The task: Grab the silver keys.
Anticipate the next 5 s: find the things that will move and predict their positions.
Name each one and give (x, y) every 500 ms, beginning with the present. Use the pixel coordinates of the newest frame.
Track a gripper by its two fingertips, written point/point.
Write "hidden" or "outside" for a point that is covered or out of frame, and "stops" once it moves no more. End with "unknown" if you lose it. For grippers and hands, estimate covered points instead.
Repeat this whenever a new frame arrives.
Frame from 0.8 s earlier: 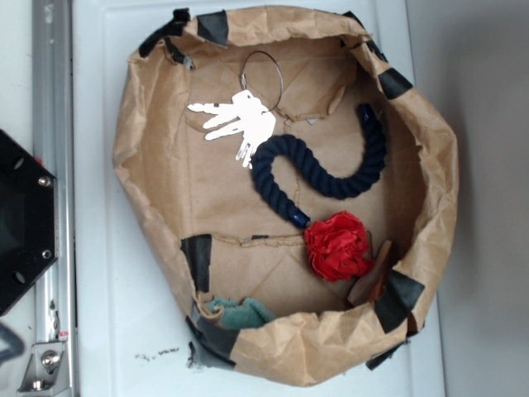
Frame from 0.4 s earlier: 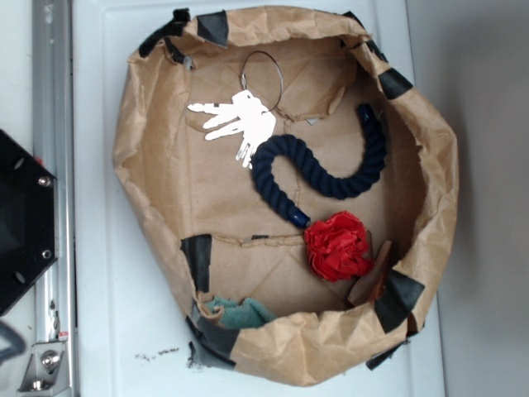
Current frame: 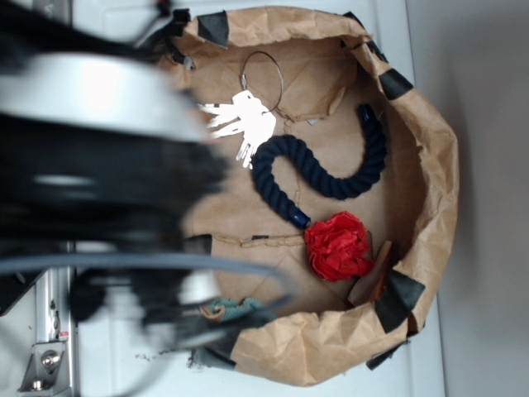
black robot gripper: (124, 240)/(128, 170) (172, 213)/(176, 145) (219, 187)/(224, 121) (250, 168)/(255, 103) (250, 168)/(255, 103) (248, 177)/(255, 119) (273, 145)/(274, 89) (268, 129)/(269, 73) (258, 126)/(261, 69) (267, 122)/(271, 69) (275, 120)/(280, 72)

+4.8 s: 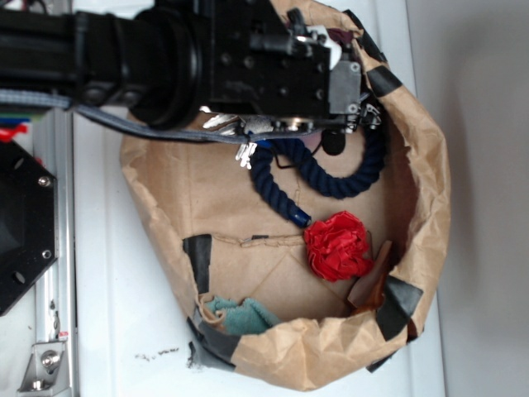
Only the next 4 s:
silver keys on a wire ring: (247, 119) (247, 121) (247, 124) (246, 126) (246, 127) (247, 124) (258, 106) (275, 95) (279, 125)
black robot gripper: (278, 121)/(282, 69) (272, 119)/(276, 77) (266, 117)/(270, 84) (261, 115)/(265, 91) (260, 114)/(263, 94) (260, 109)/(262, 91) (265, 84)/(266, 68) (274, 70)/(277, 54) (279, 100)/(280, 84)

